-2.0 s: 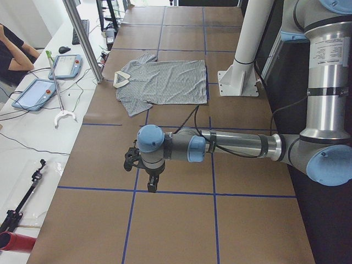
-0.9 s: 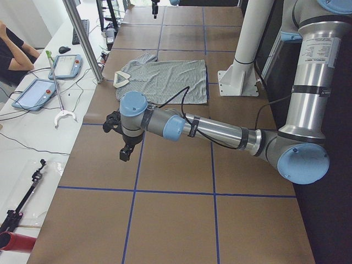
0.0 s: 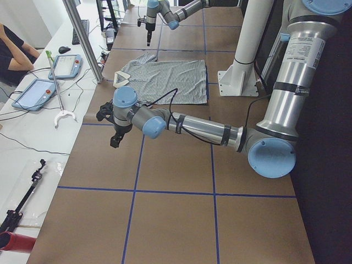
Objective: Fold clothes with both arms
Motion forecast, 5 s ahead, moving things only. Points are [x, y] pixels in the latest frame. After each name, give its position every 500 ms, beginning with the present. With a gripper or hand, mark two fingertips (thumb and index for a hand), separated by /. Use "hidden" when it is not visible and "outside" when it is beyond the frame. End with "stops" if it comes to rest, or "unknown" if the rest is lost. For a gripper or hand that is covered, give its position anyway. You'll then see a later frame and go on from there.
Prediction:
robot's left gripper: [117, 145]/[127, 131] [118, 136]/[126, 123] [118, 135]/[126, 121] [119, 132]/[127, 119] [119, 132]/[127, 118] [119, 132]/[127, 118] [119, 132]/[127, 118] [119, 132]/[127, 119] [119, 132]/[126, 118] [121, 124]/[127, 111] [134, 109]/[135, 97]
robot's right gripper: [149, 47]/[150, 42] [148, 53]/[148, 47] [148, 56]/[149, 50] [149, 57]/[149, 51] [149, 57]/[149, 54] [147, 55]/[147, 55] [146, 56]/[146, 56] [143, 62]/[143, 62] [139, 67]/[139, 67] [140, 69]/[140, 65] [144, 64]/[145, 58]

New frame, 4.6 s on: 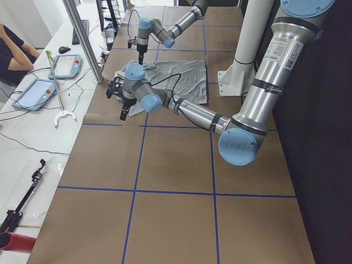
hand on the left: outside outside outside [4, 23]/[2, 20] [15, 26]/[14, 23] [26, 29]/[25, 26] [21, 28]/[20, 25] [11, 26]/[10, 23] [2, 24]/[1, 21] stops
robot's left gripper: [123, 120]/[128, 107] [136, 109]/[135, 97] [132, 114]/[131, 103] [131, 118]/[130, 107] [131, 119]/[131, 109] [131, 118]/[131, 111] [130, 113]/[130, 113] [130, 105]/[130, 105] [131, 89]/[131, 89] [133, 86]/[133, 85] [135, 85]/[134, 77]
robot's right gripper: [140, 69]/[141, 64] [145, 61]/[146, 55] [146, 50]/[146, 44] stops

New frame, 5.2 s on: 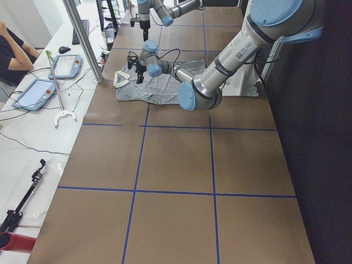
robot's left gripper: [138, 84]/[137, 74] [152, 84]/[152, 73] [163, 85]/[164, 73] [165, 82]/[166, 70] [165, 81]/[166, 69] [165, 80]/[166, 68] [165, 79]/[166, 67] [165, 78]/[166, 66] [165, 82]/[166, 70] [177, 95]/[175, 85] [199, 103]/[194, 94]
robot's right gripper: [147, 47]/[148, 42] [159, 47]/[160, 41] [178, 53]/[179, 47] [194, 60]/[195, 54] [198, 63]/[200, 57] [201, 64]/[202, 58] [202, 65]/[203, 59] [203, 63]/[203, 63] [203, 62]/[203, 62] [198, 59]/[198, 59] [195, 57]/[196, 57]

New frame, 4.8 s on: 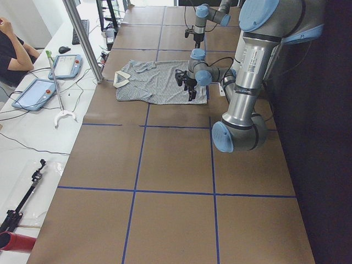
striped polo shirt: [162, 82] [162, 82] [162, 82] [162, 82] [162, 81] [163, 80] [164, 79] [178, 78] [175, 80] [171, 82] [166, 83]
hand on the left: [3, 22]/[0, 18] outside outside outside outside outside [14, 23]/[16, 19] [14, 21]/[17, 17] [24, 34]/[27, 32] [34, 47]/[37, 47] [18, 37]/[18, 36]
robot's left gripper: [189, 101]/[185, 91] [204, 105]/[198, 97] [205, 106]/[200, 99] [207, 107]/[202, 99] [205, 104]/[204, 102] [205, 99]/[205, 99] [209, 91]/[209, 90] [227, 82]/[226, 82] [222, 80]/[222, 79] [198, 83]/[198, 82] [173, 93]/[173, 92]
robot's right gripper: [196, 58]/[196, 57] [195, 56]/[195, 56] [195, 56]/[195, 56] [194, 55]/[194, 55] [194, 55]/[194, 55] [195, 55]/[195, 55] [202, 50]/[202, 50] [215, 45]/[215, 45] [208, 46]/[208, 45] [187, 48]/[187, 47] [165, 53]/[165, 53]

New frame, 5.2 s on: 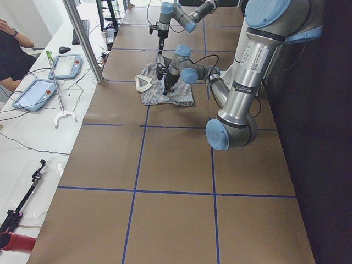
hand on the left: [3, 24]/[0, 21] [2, 24]/[0, 21] [1, 24]/[0, 20] [1, 24]/[0, 19] [1, 23]/[0, 18] [2, 22]/[0, 18] [2, 23]/[0, 19] [2, 23]/[0, 19] [6, 26]/[4, 22] [14, 31]/[12, 27] [13, 27]/[13, 21]
robot's left gripper: [165, 94]/[165, 94] [152, 101]/[152, 101] [148, 103]/[148, 103] [148, 103]/[148, 103] [147, 101]/[147, 101] [148, 102]/[146, 96] [151, 99]/[149, 89] [152, 95]/[150, 84] stops
robot's right gripper: [160, 54]/[160, 54] [151, 58]/[151, 58] [146, 59]/[146, 59] [145, 58]/[145, 58] [146, 60]/[146, 60] [146, 61]/[147, 58] [154, 60]/[156, 55] [170, 60]/[172, 56] [175, 65]/[178, 60] stops

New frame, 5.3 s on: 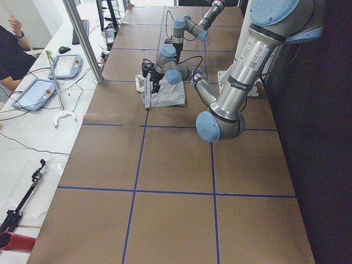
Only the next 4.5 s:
striped polo shirt: [162, 85] [166, 82] [171, 79] [175, 77] [182, 74] [189, 71] stops
hand on the left: [10, 21]/[11, 16] [8, 22]/[7, 17] [5, 23]/[4, 18] [2, 24]/[1, 19] [2, 24]/[1, 19] [2, 24]/[1, 19] [2, 24]/[1, 19] [3, 24]/[1, 20] [12, 29]/[11, 23] [20, 33]/[21, 26]
robot's left gripper: [153, 93]/[151, 82] [153, 93]/[151, 82] [153, 92]/[151, 81] [153, 91]/[151, 80] [153, 90]/[152, 79] [158, 89]/[157, 78] [185, 89]/[179, 80] [202, 93]/[195, 85] [203, 95]/[196, 87] [201, 96]/[195, 89]
robot's right gripper: [176, 67]/[178, 62] [177, 66]/[178, 65] [180, 63]/[180, 62] [199, 56]/[199, 56] [213, 55]/[213, 55] [208, 54]/[209, 51] [187, 47]/[190, 43] [180, 47]/[183, 44] stops

